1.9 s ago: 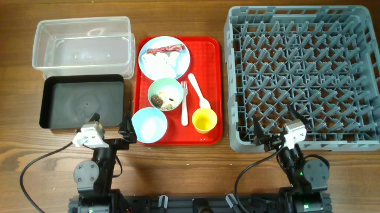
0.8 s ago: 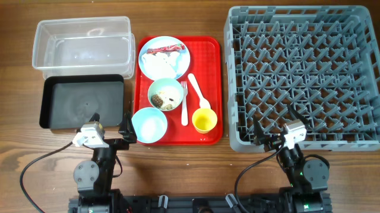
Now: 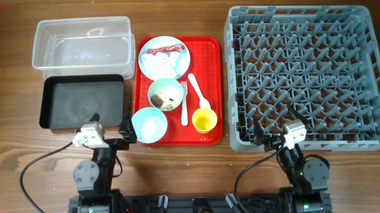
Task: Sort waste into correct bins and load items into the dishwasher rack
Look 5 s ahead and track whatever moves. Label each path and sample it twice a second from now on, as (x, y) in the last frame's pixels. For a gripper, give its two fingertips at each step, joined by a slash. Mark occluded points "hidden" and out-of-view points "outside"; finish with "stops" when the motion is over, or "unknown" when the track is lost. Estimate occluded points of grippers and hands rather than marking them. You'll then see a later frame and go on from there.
red wrapper: (166, 49) (166, 49) (166, 49) (166, 49) (166, 47) (167, 44) hidden hidden hidden hidden (75, 46)
crumpled white napkin: (161, 64) (161, 64) (161, 64) (161, 64) (161, 64) (162, 65) (161, 59) (130, 55) (92, 57) (95, 56) (95, 56)
robot's left gripper: (98, 114)/(127, 112) (98, 114)/(127, 112) (97, 111)/(127, 110) (98, 43)/(133, 42) (141, 39)/(167, 40) (156, 54)/(178, 60) (165, 54)/(165, 54) (101, 11)/(101, 11) (75, 46)/(91, 43) (101, 46)/(119, 44) (178, 85)/(185, 84)
robot's right gripper: (254, 116)/(286, 105) (254, 116)/(286, 105) (258, 112)/(292, 102) (262, 58)/(299, 46) (248, 63)/(279, 53) (248, 64)/(278, 54) (246, 66)/(275, 56) stops

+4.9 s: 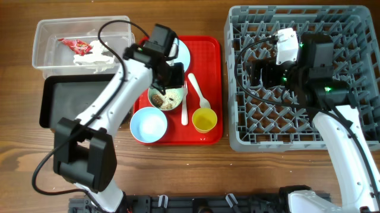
green bowl: (165, 94) (165, 94) (158, 85) (115, 87) (85, 92) (80, 91) (120, 86) hidden (151, 93) stops
rice and food scraps: (165, 99) (165, 99) (157, 90) (113, 93) (86, 105) (85, 110) stops
yellow cup: (204, 120) (204, 120) (204, 120) (204, 120) (204, 120) (204, 120) (204, 120) (206, 121) (207, 121) (207, 121) (207, 128)
robot's left gripper: (173, 81)/(180, 80) (178, 98)/(184, 99) (184, 88)/(184, 88) (113, 75)/(113, 75) (89, 86)/(89, 86) (70, 84)/(70, 84) (97, 75)/(97, 75) (172, 94)/(172, 94) (163, 89)/(177, 93) (187, 108)/(203, 113) (197, 118)/(197, 118)

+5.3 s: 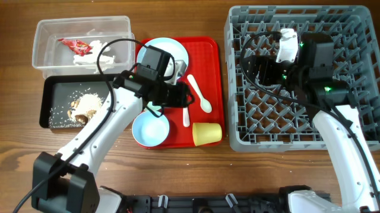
yellow cup: (207, 134) (207, 133) (201, 109) (195, 74) (202, 69) (198, 66) (230, 90) (260, 114) (254, 126) stops
robot's left gripper: (183, 99)/(194, 99) (198, 128)/(211, 126) (214, 122)/(214, 122) (193, 62)/(193, 62) (203, 67)/(203, 67) (197, 63)/(197, 63) (189, 60)/(188, 55) (161, 27)/(165, 17) (109, 34)/(133, 22) (61, 50)/(98, 43) (59, 58)/(97, 50)
robot's right gripper: (241, 62)/(267, 61) (241, 62)/(267, 61) (237, 64)/(262, 65) (217, 71)/(226, 63) (206, 71)/(211, 64) (205, 72)/(208, 68) (231, 73)/(239, 76) (262, 110)/(280, 113) (248, 124)/(266, 126) (226, 64)/(252, 66) (164, 86)/(176, 84)

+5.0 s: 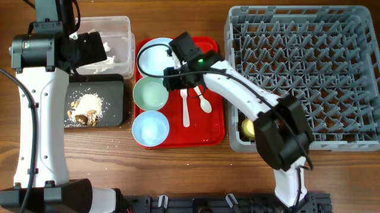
green bowl: (151, 93) hidden hidden (266, 19) (256, 25) (246, 40) stops
light blue bowl: (151, 128) (151, 128) (151, 128) (151, 128) (151, 128) (151, 128) (151, 128) (185, 103) (252, 61) (264, 66) hidden
robot's right gripper: (165, 84)/(177, 82) (172, 90)/(172, 90) (232, 29)/(232, 29) (278, 11)/(279, 11) (262, 26)/(268, 21) (219, 34)/(240, 17) (163, 106)/(178, 102) (172, 114)/(172, 114) (293, 57)/(293, 57) (277, 60)/(277, 60) (248, 78)/(260, 67)

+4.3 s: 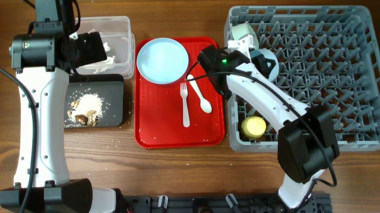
light blue bowl: (264, 66) hidden hidden hidden (249, 82) stops
light blue plate: (163, 60) (163, 60) (163, 60) (163, 60) (163, 60) (163, 60) (163, 60) (164, 62) (178, 41) hidden (283, 33)
robot's right gripper: (274, 63)/(274, 63) (271, 63)/(271, 63) (232, 81)/(253, 63) (166, 58)/(195, 44) (163, 64)/(190, 55) (167, 74)/(189, 70) (184, 65)/(193, 65) (186, 66)/(189, 67) (205, 37)/(205, 37) (321, 4)/(321, 4) (296, 21)/(301, 19)

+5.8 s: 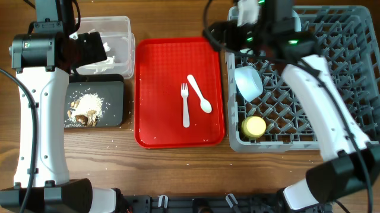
white plastic fork: (185, 105) (185, 105) (185, 105) (185, 105) (183, 101) (222, 89) (277, 83) (275, 97) (272, 111) (271, 117) (271, 117)
robot's right gripper: (202, 35)/(226, 31) (166, 86)/(189, 78) (171, 93)/(191, 87) (180, 101)/(190, 100) (181, 102)/(181, 102) (210, 62)/(211, 62) (283, 83)/(284, 83) (264, 71)/(282, 71) (198, 72)/(216, 64) (184, 81)/(209, 68) (185, 89)/(207, 78)

